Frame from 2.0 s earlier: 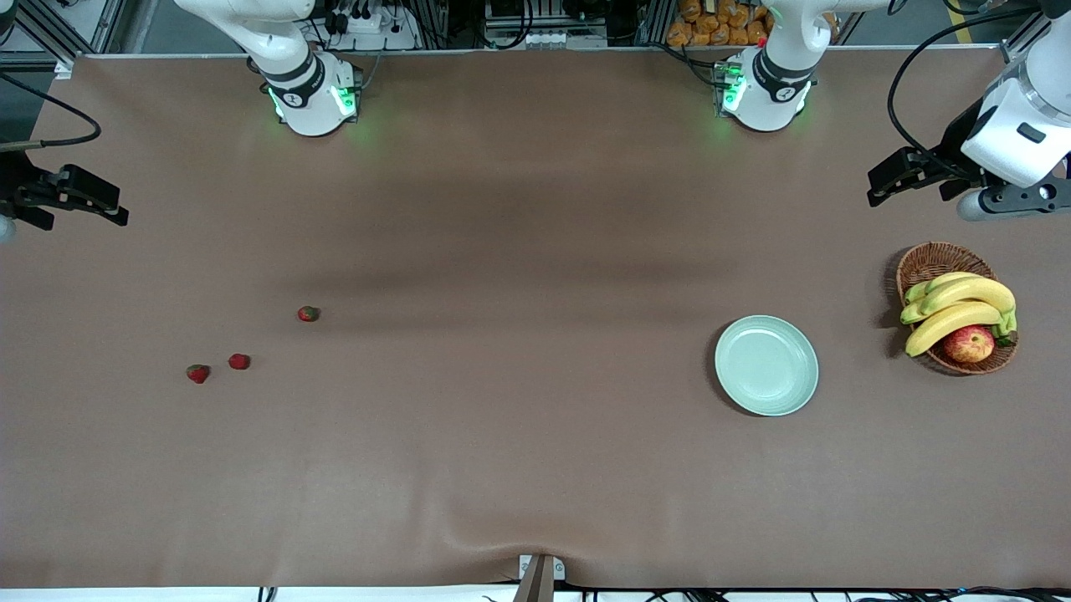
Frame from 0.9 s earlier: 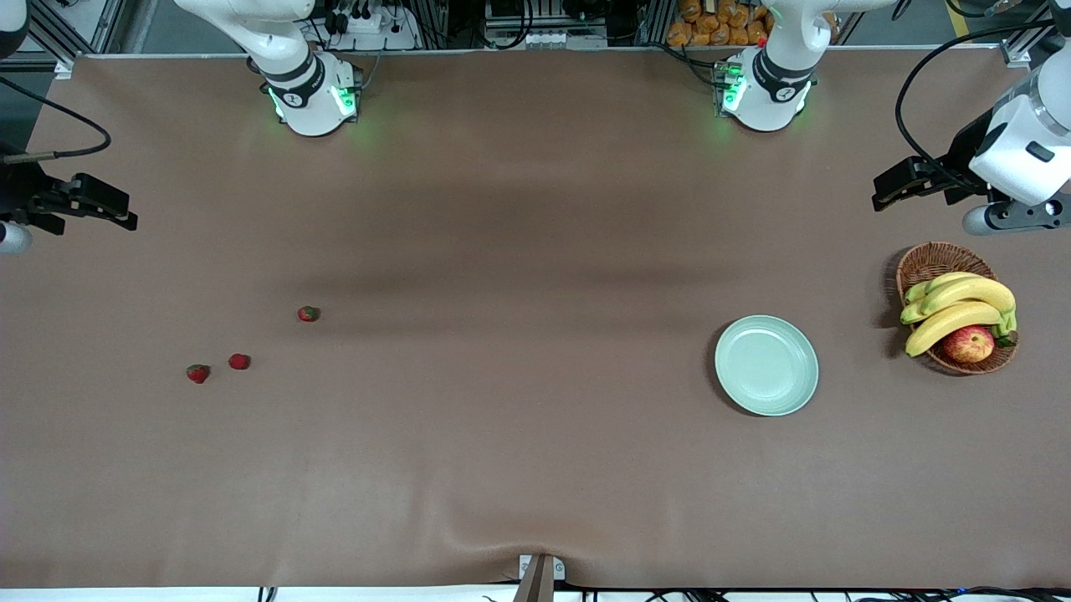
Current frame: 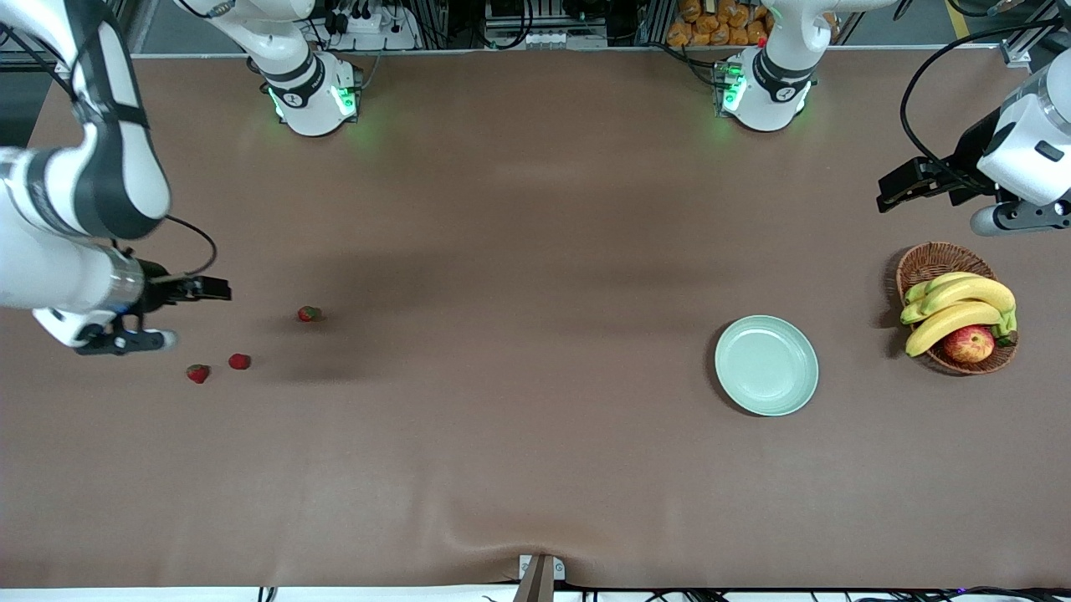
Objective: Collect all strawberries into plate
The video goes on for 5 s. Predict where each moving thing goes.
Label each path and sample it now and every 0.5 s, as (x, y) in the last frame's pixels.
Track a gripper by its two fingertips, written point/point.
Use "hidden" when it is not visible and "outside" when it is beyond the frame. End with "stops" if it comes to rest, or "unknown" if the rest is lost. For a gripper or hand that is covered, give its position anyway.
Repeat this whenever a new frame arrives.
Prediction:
red strawberry: (308, 313) (308, 313) (308, 313) (308, 313) (308, 313) (308, 313) (308, 313) hidden hidden hidden (581, 319)
robot's left gripper: (882, 207)/(948, 200) (880, 207)/(947, 200) (881, 207)/(947, 200) (881, 207)/(947, 200) (881, 207)/(947, 200) (879, 208)/(945, 201) (879, 208)/(945, 201) (878, 208)/(944, 202) (870, 214)/(936, 207) (865, 221)/(930, 214) (864, 222)/(928, 216)
robot's right gripper: (178, 298)/(228, 294) (244, 313)/(290, 305) (264, 317)/(307, 303) (274, 327)/(313, 308) (281, 324)/(319, 306) (286, 323)/(318, 307) (296, 319)/(311, 312) (298, 332)/(314, 323) (368, 350)/(383, 337) (471, 342)/(485, 328) (564, 327)/(578, 315)

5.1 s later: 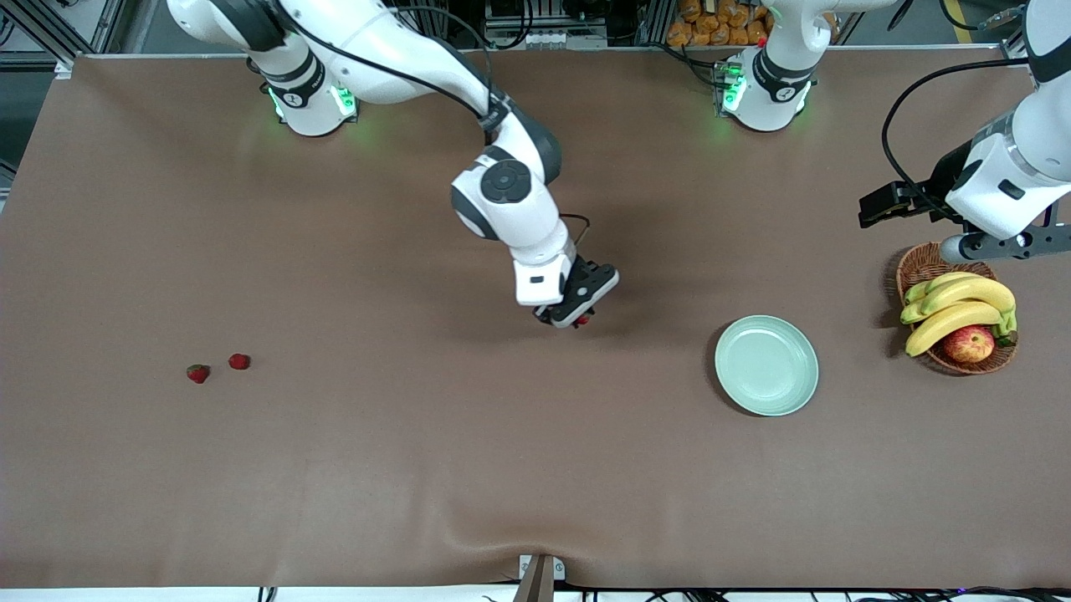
red strawberry: (581, 319) (600, 314) (604, 314) (594, 316) (594, 316) (594, 316) (594, 316) hidden hidden hidden hidden
robot's left gripper: (864, 223)/(928, 216) (863, 223)/(927, 217) (863, 223)/(927, 217) (858, 226)/(922, 220) (804, 256)/(865, 254) (699, 286)/(754, 288) (632, 309)/(680, 311) (595, 327)/(639, 325) (580, 319)/(618, 315) (581, 317)/(611, 315) (592, 326)/(606, 325)
robot's right gripper: (576, 324)/(590, 312) (602, 319)/(613, 307) (595, 333)/(620, 308) (531, 351)/(571, 322) (403, 358)/(454, 339) (304, 361)/(357, 353) (267, 363)/(317, 361) (200, 370)/(249, 374) (197, 368)/(243, 373) (211, 360)/(254, 367) (209, 363)/(251, 369)

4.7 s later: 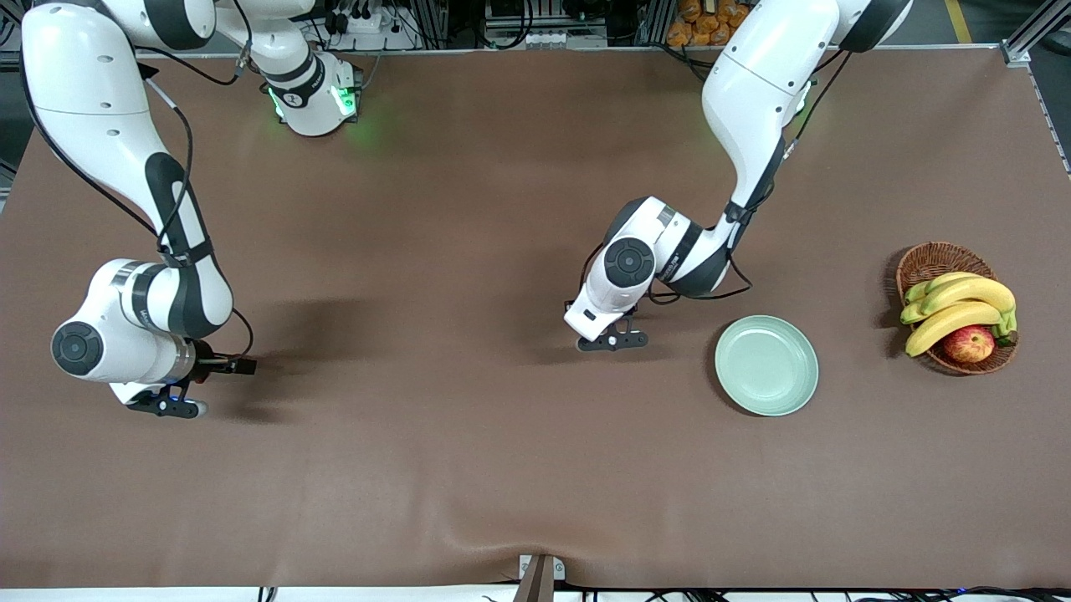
robot's left gripper: (585, 317)/(603, 316) (619, 340)/(634, 338) (741, 353)/(757, 351) (772, 357)/(787, 354) (754, 362)/(779, 356) (758, 361)/(803, 352) (710, 342)/(758, 334) (656, 332)/(701, 318) (650, 335)/(694, 320) (644, 335)/(687, 318) (593, 324)/(634, 306)
robot's right gripper: (208, 360)/(250, 367) (210, 363)/(252, 369) (217, 362)/(251, 367) (227, 362)/(248, 365) (230, 363)/(244, 364) (266, 375)/(281, 374) (371, 369)/(385, 364) (503, 331)/(516, 322) (554, 324)/(566, 313) (543, 339)/(576, 310) (477, 369)/(517, 343)

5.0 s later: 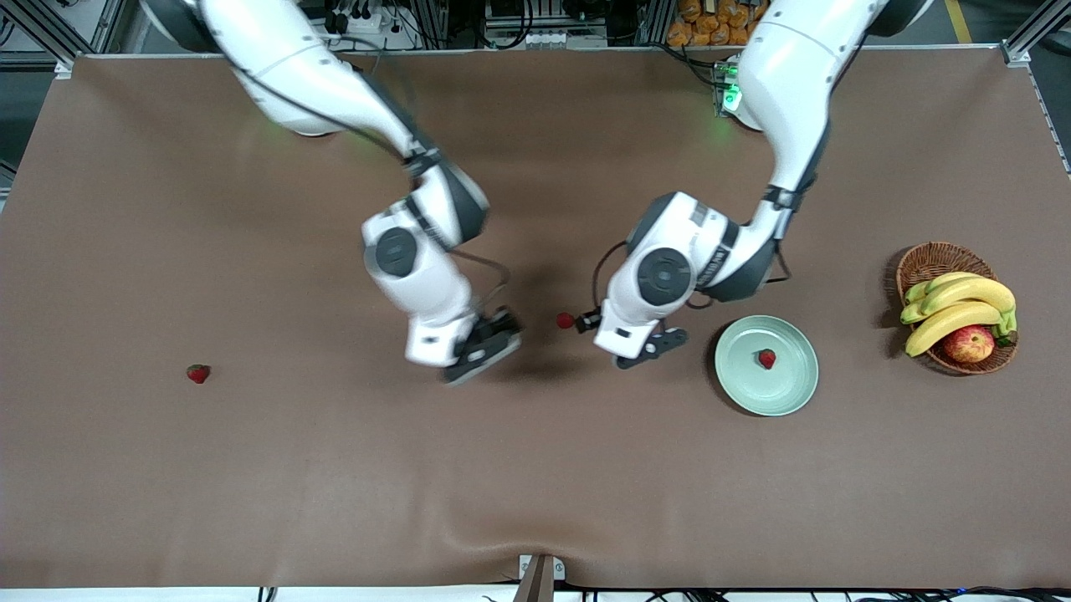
red strawberry: (564, 319) hidden hidden hidden hidden hidden (751, 350) (803, 345) (802, 355) hidden hidden
red strawberry: (197, 373) (197, 373) (197, 373) (197, 373) (197, 373) (197, 373) (201, 375) (271, 391) hidden hidden hidden
robot's left gripper: (590, 324)/(631, 306) (545, 327)/(583, 307) (539, 326)/(575, 305) (550, 327)/(575, 312) (556, 326)/(569, 319) (618, 354)/(631, 344) (742, 359)/(757, 352) (796, 350)/(811, 344) (793, 361)/(813, 354) (790, 364)/(836, 349) (751, 348)/(799, 332)
robot's right gripper: (470, 371)/(510, 346) (303, 398)/(348, 388) (188, 378)/(233, 377) (155, 361)/(199, 361) (165, 371)/(208, 370) (179, 373)/(205, 373) (189, 374)/(204, 372) (268, 394)/(283, 388) (415, 373)/(429, 364) (504, 349)/(518, 341) (566, 330)/(580, 323)

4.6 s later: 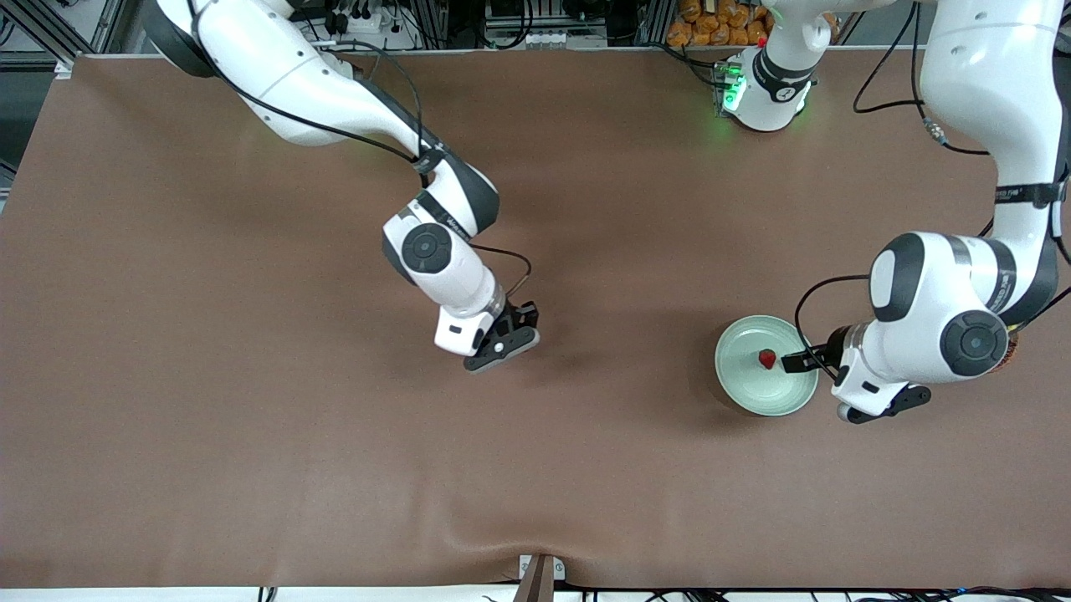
robot's left gripper: (790, 361)/(837, 346) (742, 346)/(789, 329) (697, 337)/(743, 319) (660, 344)/(702, 322) (590, 355)/(622, 324) (572, 355)/(601, 324) (564, 347)/(594, 319) (572, 345)/(593, 325) (573, 337)/(583, 327) (609, 360)/(620, 349) (695, 366)/(709, 357)
robot's right gripper: (511, 348)/(525, 341) (569, 330)/(583, 323) (564, 342)/(593, 328) (521, 370)/(566, 353) (395, 386)/(446, 372) (257, 359)/(316, 353) (120, 301)/(186, 297) (54, 237)/(123, 233) (44, 207)/(113, 211) stops

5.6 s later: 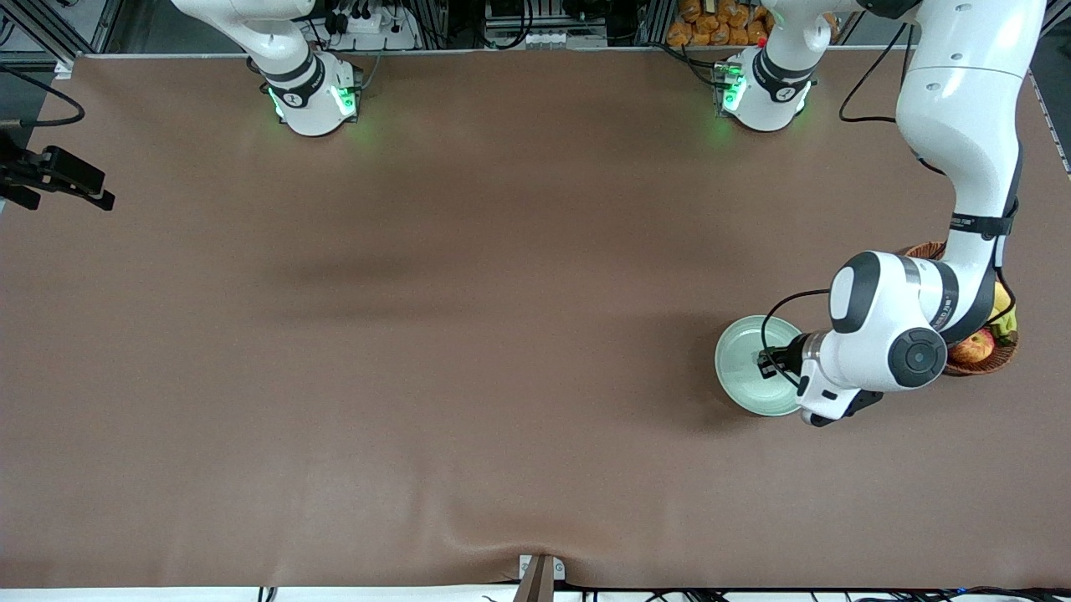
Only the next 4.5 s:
robot's left gripper: (764, 359)/(778, 352) (749, 353)/(763, 347) (735, 363)/(768, 350) (760, 372)/(805, 354) (793, 347)/(845, 328) (820, 301)/(878, 283) (854, 242)/(919, 228) (896, 233)/(964, 222) (914, 231)/(981, 223) (896, 207)/(964, 202)

